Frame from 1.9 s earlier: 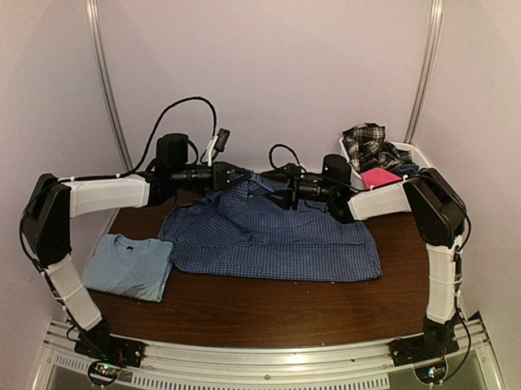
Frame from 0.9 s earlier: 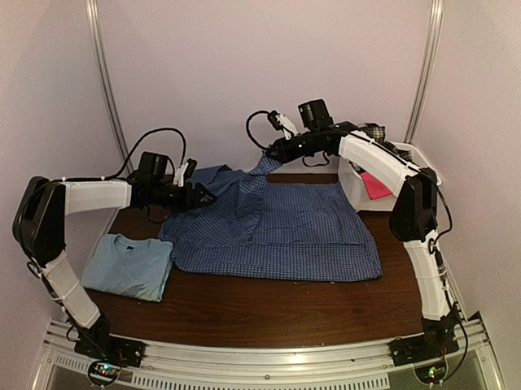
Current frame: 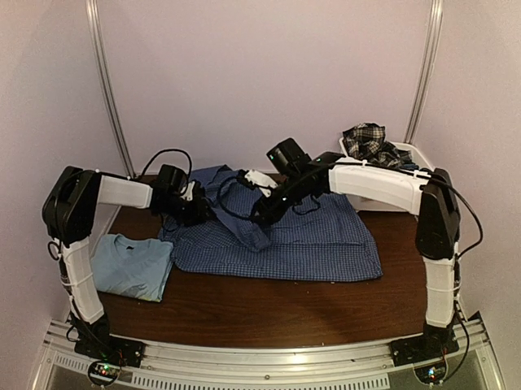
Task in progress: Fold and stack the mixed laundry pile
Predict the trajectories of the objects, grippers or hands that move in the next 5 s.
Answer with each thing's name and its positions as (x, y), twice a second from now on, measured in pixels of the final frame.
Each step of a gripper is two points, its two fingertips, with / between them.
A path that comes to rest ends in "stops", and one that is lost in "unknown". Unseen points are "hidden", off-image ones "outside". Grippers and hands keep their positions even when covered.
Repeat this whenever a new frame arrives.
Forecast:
robot's left gripper: (206, 221)/(216, 217) (201, 216)/(212, 214) (200, 221)/(211, 218) (198, 218)/(209, 216) (194, 220)/(207, 217) (193, 219)/(207, 216) (188, 219)/(201, 216) (176, 216)/(190, 213) (173, 217)/(187, 214) (169, 218)/(183, 217) (169, 226)/(182, 225)
robot's right gripper: (252, 220)/(259, 211) (272, 232)/(284, 230) (279, 256)/(292, 258) (288, 259)/(288, 259) (287, 244)/(298, 245) (279, 257)/(291, 255) (288, 255)/(288, 254) (311, 250)/(311, 249) (336, 247)/(339, 246) (332, 241)/(344, 238) (331, 269)/(344, 269)

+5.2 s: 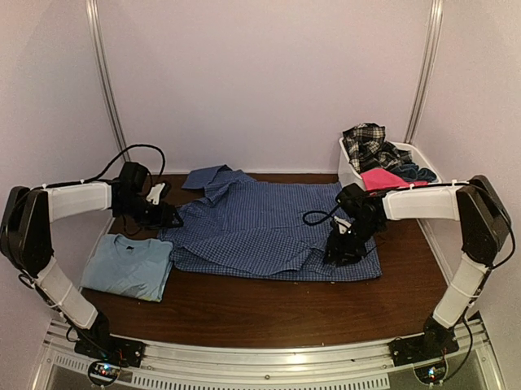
folded light blue t-shirt: (129, 267) (129, 267) (129, 267) (129, 267) (129, 267) (125, 268) (109, 269) stops
robot's left gripper: (169, 226)/(183, 224) (169, 226)/(183, 224) (169, 226)/(183, 224) (168, 227)/(182, 226) (164, 238)/(179, 237) (131, 259)/(145, 252) (113, 258)/(126, 250) (159, 234)/(173, 232) (173, 253)/(186, 250) (171, 272)/(180, 270) (150, 256)/(164, 255)
robot's right gripper: (324, 263)/(336, 265) (324, 269)/(336, 270) (328, 271)/(329, 271) (344, 267)/(352, 266) (338, 269)/(351, 266) (339, 270)/(352, 268) (341, 270)/(354, 268) (341, 253)/(354, 252) (341, 265)/(353, 265) (342, 265)/(354, 265) (347, 272)/(359, 271)

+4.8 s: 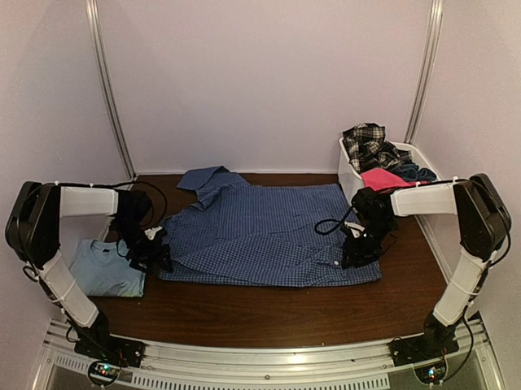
blue checked shirt: (265, 235) (264, 236) (264, 237) (267, 259) (268, 268) (269, 267) (269, 267) (269, 267) (271, 270) (271, 278) (271, 279)
robot's left gripper: (153, 273)/(172, 270) (166, 239)/(176, 237) (181, 268)/(189, 267) (165, 295)/(173, 293) (176, 245)/(191, 241) (179, 292)/(190, 292) (189, 245)/(207, 243) (186, 267)/(197, 268) (192, 286)/(201, 287) (186, 289)/(200, 292) (172, 200)/(197, 196)
robot's right gripper: (344, 268)/(356, 268) (342, 255)/(354, 255) (336, 265)/(347, 265) (336, 309)/(348, 308) (337, 272)/(350, 272) (340, 273)/(353, 273) (344, 264)/(357, 264) (342, 262)/(354, 264) (342, 264)/(354, 264) (341, 272)/(354, 271) (357, 198)/(377, 202)

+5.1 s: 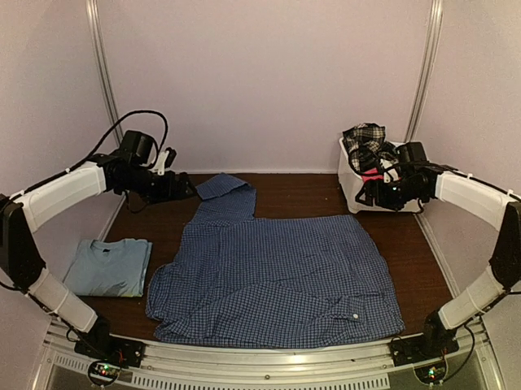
robot's left gripper: (172, 198)/(196, 193) (181, 211)/(198, 209) (186, 223)/(201, 222) (185, 222)/(200, 222) (185, 222)/(200, 222) (185, 219)/(200, 220) (184, 219)/(199, 220) (182, 223)/(197, 224) (188, 224)/(202, 223) (199, 217)/(199, 217) (194, 199)/(194, 199)
robot's right gripper: (356, 199)/(375, 203) (355, 214)/(370, 217) (350, 205)/(366, 206) (348, 209)/(364, 209) (341, 221)/(357, 217) (348, 226)/(363, 218) (341, 224)/(348, 220) (335, 246)/(352, 240) (337, 241)/(340, 240) (345, 226)/(346, 226) (353, 220)/(353, 220)

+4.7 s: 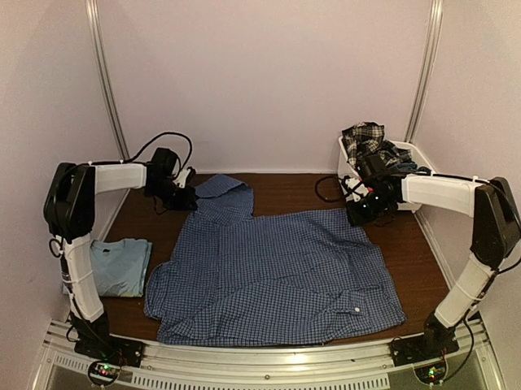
blue checked shirt: (269, 274) (270, 275) (270, 278) (269, 283) (269, 283) (270, 282) (271, 281) (272, 281) (275, 271) (279, 267) (278, 262)
robot's left gripper: (197, 208)/(197, 208) (191, 211)/(191, 211) (188, 232)/(191, 235) (180, 219)/(191, 219) (185, 214)/(196, 212) (186, 219)/(198, 217) (180, 212)/(195, 211) (187, 222)/(193, 223) (187, 169)/(187, 169) (182, 153)/(183, 153) (193, 146)/(194, 145)
robot's right gripper: (349, 220)/(350, 220) (358, 221)/(358, 221) (359, 237)/(365, 235) (351, 223)/(369, 214) (346, 238)/(364, 231) (350, 244)/(356, 242) (351, 222)/(351, 222) (350, 221)/(351, 220) (359, 208)/(359, 208) (367, 197)/(368, 197) (374, 206)/(374, 206)

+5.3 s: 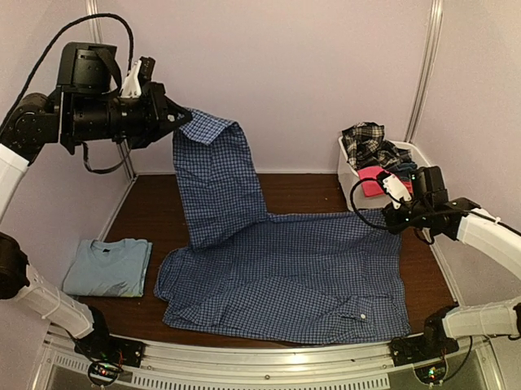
blue checked shirt: (275, 258) (279, 281) (278, 284) (277, 287) (275, 285) (272, 278) (272, 279) (272, 274) (277, 263) (285, 261) (284, 263)
robot's left gripper: (190, 117)/(191, 117) (223, 180)/(224, 180) (204, 168)/(204, 168) (216, 201)/(216, 201) (225, 182)/(225, 182) (224, 156)/(224, 156) (223, 156)/(224, 156) (218, 150)/(218, 150) (220, 107)/(220, 107) (224, 121)/(225, 121) (239, 142)/(239, 142)
robot's right gripper: (383, 212)/(383, 212) (381, 228)/(382, 227) (383, 231)/(383, 231) (380, 263)/(382, 258) (377, 255)/(386, 240) (364, 270)/(369, 255) (378, 303)/(381, 289) (381, 287)/(381, 287) (389, 213)/(389, 213) (382, 212)/(382, 212) (386, 238)/(386, 238)

